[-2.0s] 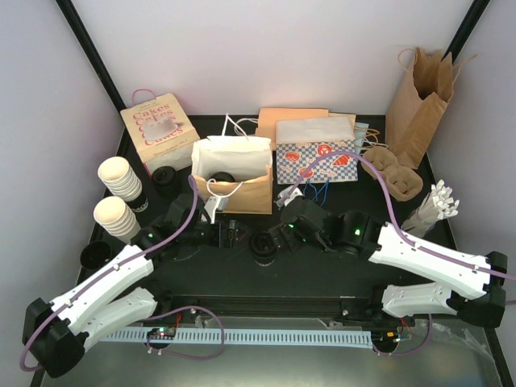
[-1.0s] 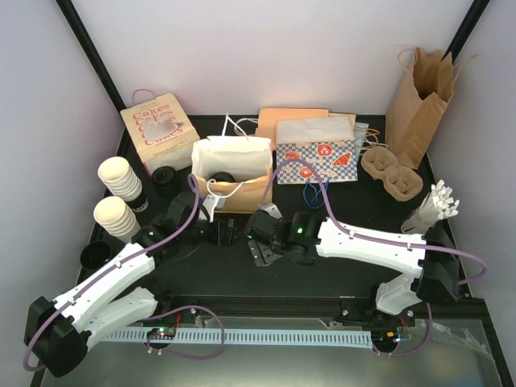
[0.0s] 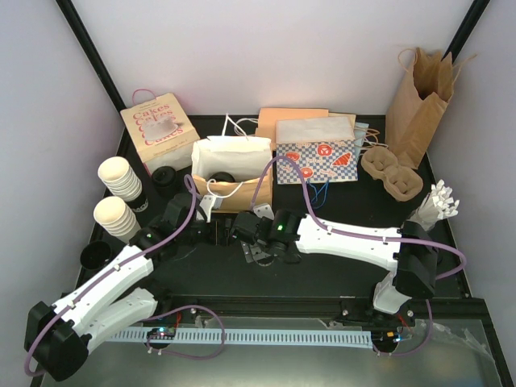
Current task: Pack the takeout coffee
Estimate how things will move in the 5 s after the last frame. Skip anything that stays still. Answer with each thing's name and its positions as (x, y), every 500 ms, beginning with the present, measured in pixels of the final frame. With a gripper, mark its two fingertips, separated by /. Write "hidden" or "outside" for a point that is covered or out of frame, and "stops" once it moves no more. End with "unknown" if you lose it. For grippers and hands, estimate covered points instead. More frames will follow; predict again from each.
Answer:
black lidded coffee cup: (264, 248) (264, 248) (264, 248) (263, 250) (261, 254) (258, 262) (258, 262) (258, 262) (259, 261) stops
left gripper: (244, 226)/(241, 234) (244, 226)/(241, 234) (244, 226)/(241, 234) (243, 226)/(241, 233) (243, 228)/(241, 236) (245, 244)/(243, 253) (243, 247)/(240, 254) (243, 247)/(241, 254) (245, 245)/(242, 253) (248, 244)/(245, 252) (249, 243)/(247, 251)
right gripper: (244, 246)/(259, 260) (244, 246)/(259, 259) (244, 246)/(259, 259) (247, 249)/(262, 264) (249, 253)/(266, 269) (248, 259)/(268, 273) (248, 259)/(268, 273) (248, 259)/(269, 273) (249, 257)/(270, 272) stops

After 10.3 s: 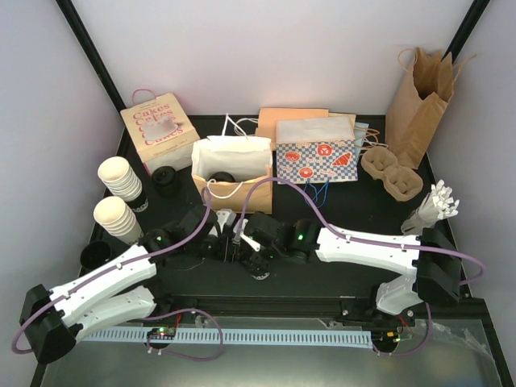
black lidded coffee cup: (258, 261) (257, 253) (258, 248) (260, 249) (259, 246) (259, 245) stops
left gripper: (254, 248)/(250, 258) (238, 230)/(232, 242) (228, 221)/(222, 234) (228, 224)/(221, 236) (231, 228)/(224, 241) (251, 234)/(239, 249) (270, 239)/(255, 256) stops
right gripper: (245, 260)/(264, 273) (243, 250)/(261, 267) (243, 245)/(260, 264) (245, 247)/(262, 266) (245, 245)/(261, 263) (262, 238)/(272, 252) (280, 231)/(285, 241) (275, 232)/(279, 241) (270, 231)/(274, 240) (266, 231)/(270, 239) (267, 228)/(271, 236)

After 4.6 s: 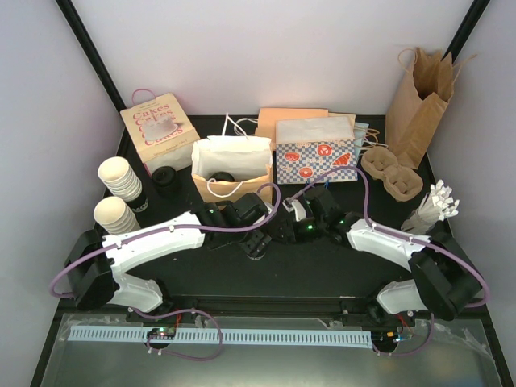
black lidded coffee cup: (256, 242) (256, 242) (257, 242) (257, 242) (257, 242) (257, 242) (257, 242) (258, 241) (259, 232) (253, 208) (248, 183)
left gripper: (270, 239)/(253, 255) (271, 239)/(254, 255) (272, 235)/(255, 253) (267, 229)/(252, 248) (237, 214)/(226, 233) (207, 198)/(201, 218) (193, 192)/(189, 210) (193, 194)/(189, 211) (192, 192)/(188, 210) (197, 179)/(194, 192) (202, 165)/(200, 175)
right gripper: (265, 231)/(269, 239) (268, 227)/(272, 235) (276, 227)/(280, 235) (280, 228)/(286, 238) (264, 233)/(274, 246) (247, 237)/(262, 254) (239, 239)/(256, 257) (240, 237)/(256, 256) (244, 227)/(259, 247) (239, 202)/(256, 221) (235, 177)/(252, 196)

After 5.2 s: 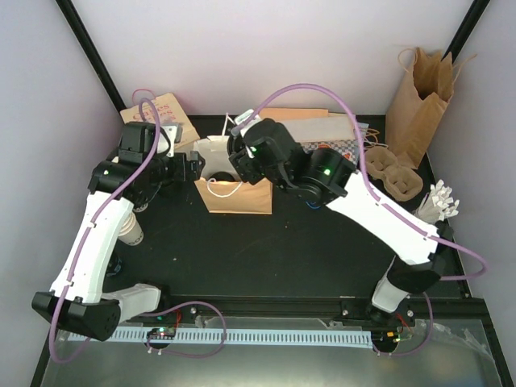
black lidded coffee cup: (245, 172) (246, 194) (251, 207) (258, 219) (260, 217) (260, 217) (261, 219) (261, 221) (262, 223) stops
tan paper bag with white handles: (232, 175) (231, 184) (232, 206) (239, 218) (241, 214) (241, 214) (242, 218) (244, 222) (245, 225) (248, 227) (250, 227)
black lidded coffee cup: (222, 185) (221, 190) (221, 205) (224, 215) (225, 213) (225, 213) (225, 216) (226, 220) (226, 223) stops
left gripper: (204, 159)/(203, 167) (209, 169)/(208, 175) (212, 192)/(210, 199) (222, 215)/(217, 222) (237, 210)/(234, 218) (240, 207)/(236, 213) (240, 203)/(237, 209) (241, 199)/(238, 204) (241, 196)/(239, 201) (244, 199)/(241, 204) (245, 200)/(243, 205)
right gripper: (233, 165)/(251, 184) (235, 190)/(254, 207) (243, 215)/(260, 232) (249, 226)/(264, 242) (251, 221)/(265, 236) (251, 219)/(266, 234) (251, 218)/(270, 229) (252, 218)/(273, 224) (253, 217)/(277, 219) stops

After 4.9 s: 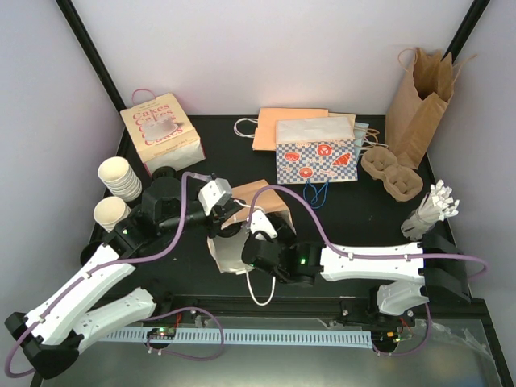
black lidded coffee cup: (228, 225) (229, 228) (230, 230) (230, 231) (230, 232) stops
left gripper: (245, 201)/(243, 206) (247, 198)/(245, 203) (249, 198)/(247, 203) (248, 204)/(245, 210) (240, 200)/(237, 208) (230, 186)/(226, 197) (224, 173)/(220, 186) (225, 165)/(223, 177) (226, 156)/(225, 168) (237, 160)/(234, 170) (252, 169)/(245, 177)
right gripper: (255, 219)/(280, 219) (254, 220)/(279, 220) (252, 221)/(278, 221) (252, 222)/(277, 221) (253, 224)/(277, 222) (254, 227)/(279, 224) stops

